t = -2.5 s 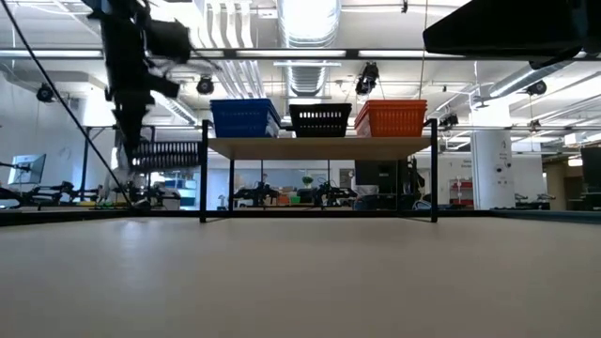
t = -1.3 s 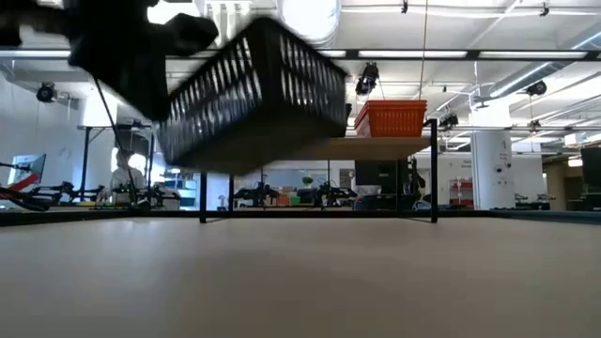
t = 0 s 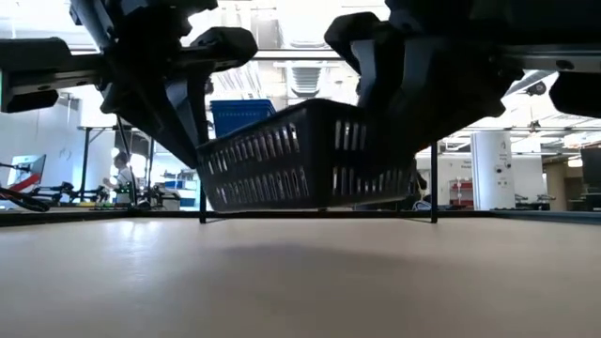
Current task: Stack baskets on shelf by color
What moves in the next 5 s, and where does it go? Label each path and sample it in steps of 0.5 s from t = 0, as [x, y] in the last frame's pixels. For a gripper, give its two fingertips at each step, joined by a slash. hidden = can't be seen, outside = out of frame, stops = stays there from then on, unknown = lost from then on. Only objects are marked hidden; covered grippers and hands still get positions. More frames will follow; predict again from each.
black slotted plastic basket: [305, 156] [336, 161] [369, 136] [307, 32] [322, 86] [322, 100] [320, 117] stops
robot's left gripper: [199, 161]/[196, 162] [213, 90]/[202, 94] [196, 55]/[190, 54] [202, 79]/[196, 75] [202, 117]/[196, 116] [204, 117]/[198, 115] [204, 115]/[199, 113] [204, 114]/[199, 112] [233, 102]/[231, 99] [243, 94]/[243, 94] [193, 91]/[193, 91]
robot's right gripper: [321, 218]/[314, 208] [337, 236]/[337, 236] [343, 204]/[343, 204] [282, 50]/[282, 50] [312, 94]/[312, 94] [316, 108]/[316, 107] [332, 93]/[335, 94] [413, 112]/[412, 114] [474, 119]/[474, 119] [499, 117]/[499, 117] [502, 119]/[502, 119]

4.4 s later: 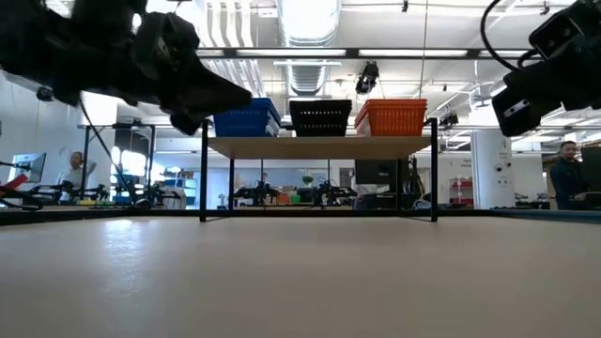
robot's left gripper: [247, 98]/[246, 95] [202, 92]/[202, 92] [177, 94]/[177, 94] [154, 88]/[154, 88] [158, 93]/[158, 93] [161, 106]/[161, 106] [162, 116]/[162, 116] [163, 123]/[163, 123] stops
robot's right gripper: [497, 120]/[497, 120] [502, 120]/[502, 120] [503, 122]/[503, 122] [491, 117]/[491, 117] [485, 128]/[485, 128] stops

